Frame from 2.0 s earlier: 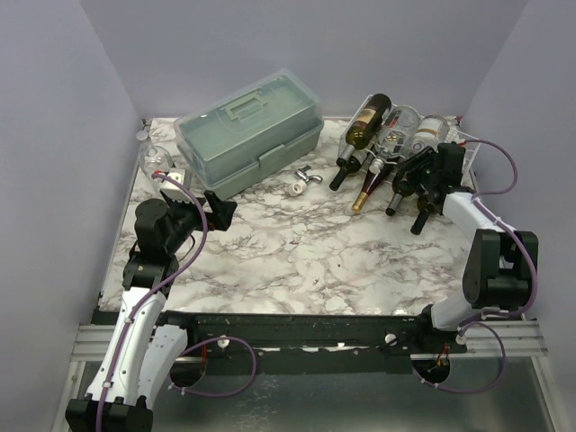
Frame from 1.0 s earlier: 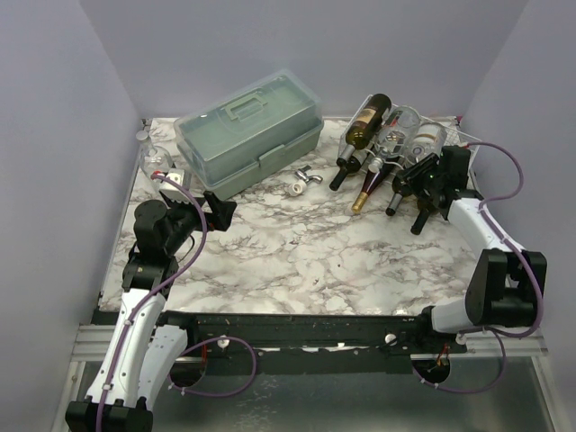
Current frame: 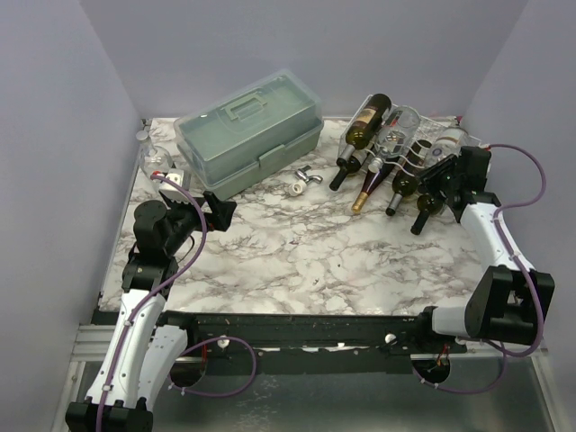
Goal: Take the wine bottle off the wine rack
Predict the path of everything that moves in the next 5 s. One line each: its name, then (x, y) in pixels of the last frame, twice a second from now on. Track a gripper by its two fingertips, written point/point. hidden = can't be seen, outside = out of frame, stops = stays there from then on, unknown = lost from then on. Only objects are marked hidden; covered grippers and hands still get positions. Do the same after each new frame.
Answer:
clear bottle with white label and black cap: (442, 150) (436, 153) (430, 155) (429, 154) (428, 154) (428, 156) (426, 159) (425, 162) (426, 165) stops
robot's left gripper: (205, 197)/(235, 202) (207, 198)/(236, 202) (211, 198)/(239, 204) (224, 200)/(250, 209) (259, 212)/(280, 224) (323, 211)/(340, 210) (378, 188)/(394, 173) (404, 189)/(421, 170) (410, 184)/(427, 165) stops
robot's right gripper: (418, 175)/(424, 183) (418, 177)/(425, 185) (419, 176)/(426, 183) (421, 177)/(430, 182) (419, 181)/(428, 185) (418, 189)/(428, 193) (421, 190)/(430, 194) (421, 194)/(431, 197) stops

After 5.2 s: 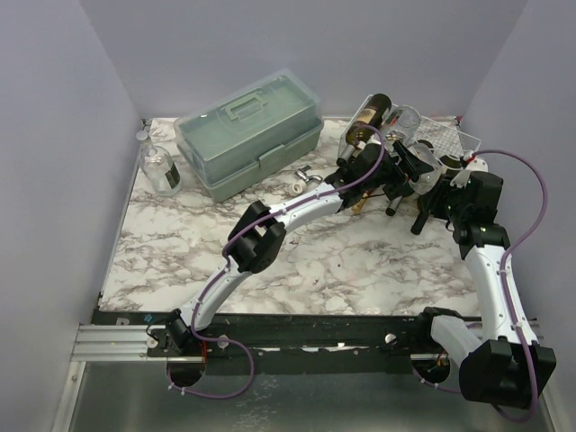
clear bottle with white label and black cap: (425, 170) (426, 171) (427, 175) (425, 183) (420, 193) (410, 206) (403, 212) (396, 218) (389, 226) (383, 232) (376, 237)
robot's left gripper: (411, 185)/(429, 167) (413, 185)/(431, 167) (415, 187)/(433, 170) (410, 196)/(429, 180) (408, 205)/(426, 188) (397, 210)/(415, 191) (385, 218)/(402, 197) (380, 227)/(395, 204) (376, 235)/(390, 211) (367, 246)/(381, 222) (363, 250)/(377, 228)
robot's right gripper: (423, 198)/(434, 200) (425, 198)/(436, 200) (427, 204)/(438, 205) (424, 214)/(435, 215) (424, 222)/(436, 222) (417, 225)/(427, 223) (409, 229)/(418, 225) (404, 233)/(412, 229) (401, 239)/(408, 233) (394, 246)/(400, 239) (390, 247)/(396, 240)

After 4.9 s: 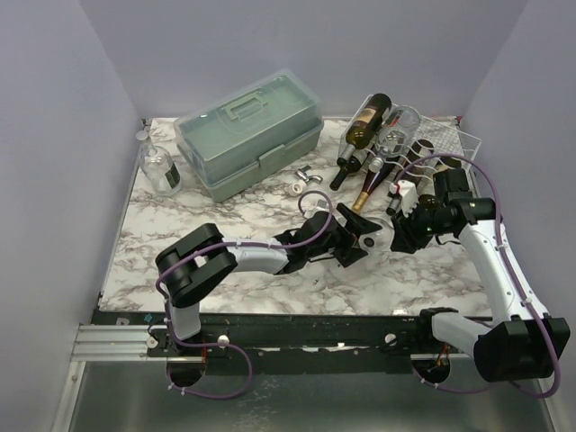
clear bottle with white label and black cap: (378, 237) (371, 238) (361, 239) (350, 246) (345, 249) stops
robot's left gripper: (366, 250)/(380, 227) (355, 253)/(371, 234) (342, 257)/(359, 245) (330, 255)/(348, 247) (324, 255)/(342, 251) (319, 254)/(338, 251) (311, 254)/(331, 255) (298, 239)/(317, 253) (294, 239)/(312, 253) (284, 236)/(302, 252) (276, 230)/(296, 249)
robot's right gripper: (392, 247)/(398, 240) (386, 241)/(391, 233) (376, 244)/(381, 235) (369, 246)/(372, 236) (363, 248)/(366, 238) (353, 250)/(358, 233) (350, 251)/(357, 225) (365, 259)/(373, 230) (371, 242)/(386, 215) (392, 221)/(417, 198) (402, 214)/(430, 191)

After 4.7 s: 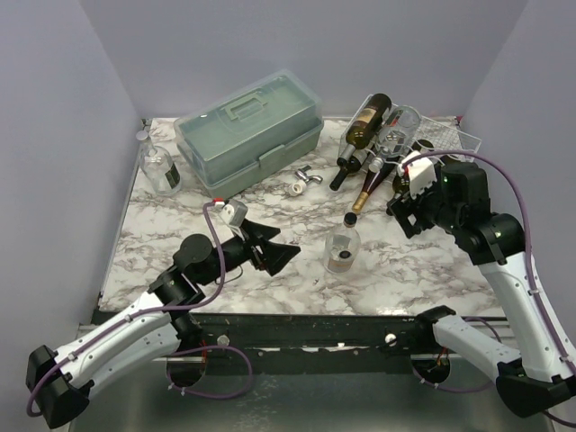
clear bottle with white label and black cap: (342, 246) (342, 246) (342, 246) (342, 246) (342, 246) (331, 246) (321, 246) (273, 232) (219, 215) (180, 205) (159, 200)
robot's left gripper: (280, 229)/(299, 247) (278, 230)/(298, 252) (272, 226)/(293, 254) (273, 224)/(297, 249) (317, 220)/(340, 247) (340, 212)/(362, 229) (336, 220)/(344, 226) (259, 197)/(269, 199) (198, 184)/(208, 183) (160, 181)/(169, 177) (130, 180)/(139, 174)
robot's right gripper: (397, 216)/(424, 194) (406, 208)/(435, 185) (407, 196)/(441, 176) (412, 185)/(448, 172) (400, 185)/(429, 181) (390, 199)/(413, 193) (384, 208)/(406, 199) (384, 212)/(406, 199) stops

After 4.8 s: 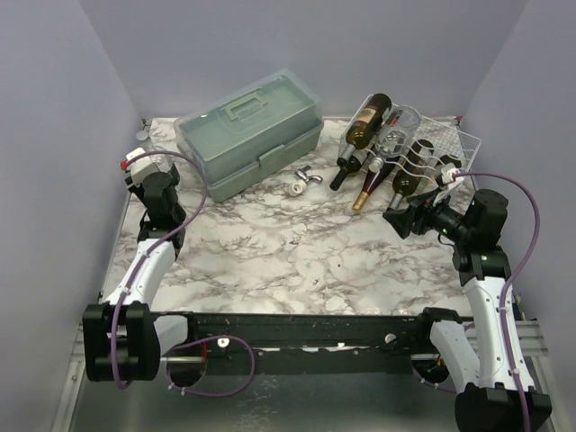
clear bottle with white label and black cap: (161, 201) (157, 199) (153, 198) (150, 197) stops
robot's left gripper: (140, 181)/(148, 176) (121, 181)/(135, 171) (108, 178)/(136, 154) (159, 186)/(190, 175) (194, 208)/(222, 208) stops
robot's right gripper: (385, 213)/(407, 199) (385, 214)/(407, 200) (384, 215)/(406, 201) (383, 211)/(403, 197) (386, 188)/(405, 176) (375, 178)/(397, 168) (368, 163)/(399, 164) (375, 145)/(402, 159) (373, 147)/(395, 161) (375, 154)/(390, 164) (378, 153)/(391, 161)

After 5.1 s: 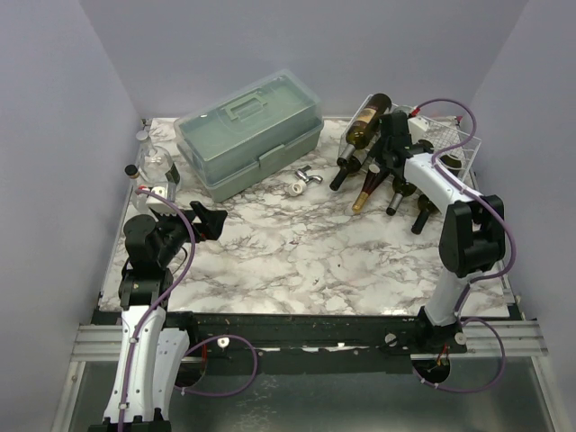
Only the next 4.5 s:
large clear bottle with dark label and silver cap: (394, 135) (395, 135) (395, 136) (397, 136) (401, 136) (406, 133) (407, 124) (382, 135) (363, 148) (357, 157)
robot's right gripper: (378, 154)/(390, 163) (377, 155)/(388, 163) (377, 156)/(385, 162) (380, 159)/(389, 164) (389, 166)/(398, 170) (394, 163)/(404, 166) (398, 157)/(408, 159) (385, 175)/(394, 173) (378, 182)/(386, 178) (378, 189)/(385, 182)

